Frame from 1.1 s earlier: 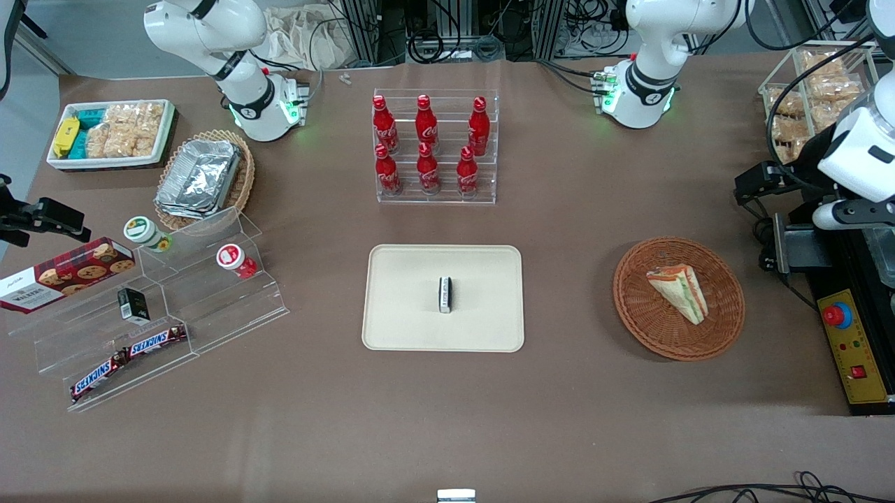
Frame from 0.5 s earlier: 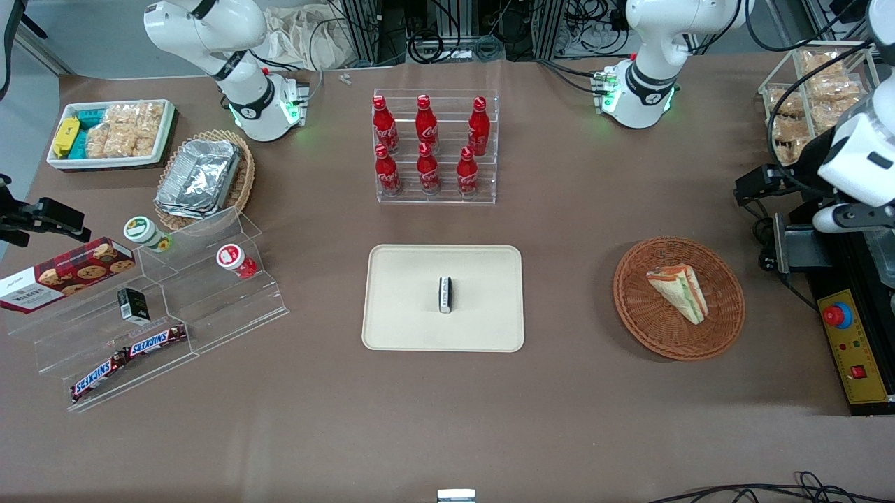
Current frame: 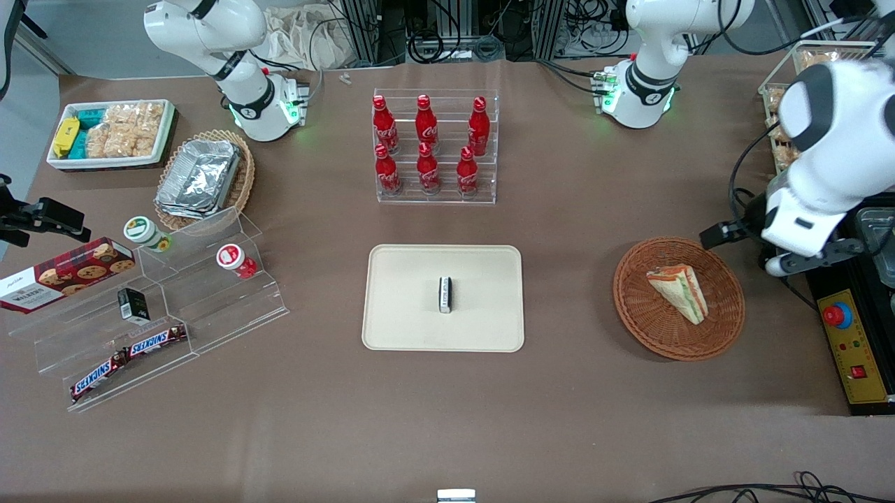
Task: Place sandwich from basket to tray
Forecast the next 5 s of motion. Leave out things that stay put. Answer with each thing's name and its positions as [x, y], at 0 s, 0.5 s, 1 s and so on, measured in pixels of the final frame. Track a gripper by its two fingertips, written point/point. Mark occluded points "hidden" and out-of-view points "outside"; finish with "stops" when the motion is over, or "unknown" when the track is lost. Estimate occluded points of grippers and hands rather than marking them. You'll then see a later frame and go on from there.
wrapped triangular sandwich: [681, 291] [681, 291] [681, 291] [686, 289] [692, 275] [637, 249] [551, 257] [517, 267] [506, 277] [499, 284] [499, 284]
gripper: [708, 252]/[752, 240] [676, 279]/[711, 263] [670, 291]/[701, 274] [674, 297]/[687, 289] [693, 273]/[707, 268] [620, 235]/[630, 234] [529, 236]/[538, 238] [505, 262]/[513, 263] [494, 273]/[508, 276] [504, 282]/[545, 285] [611, 223]/[661, 228]

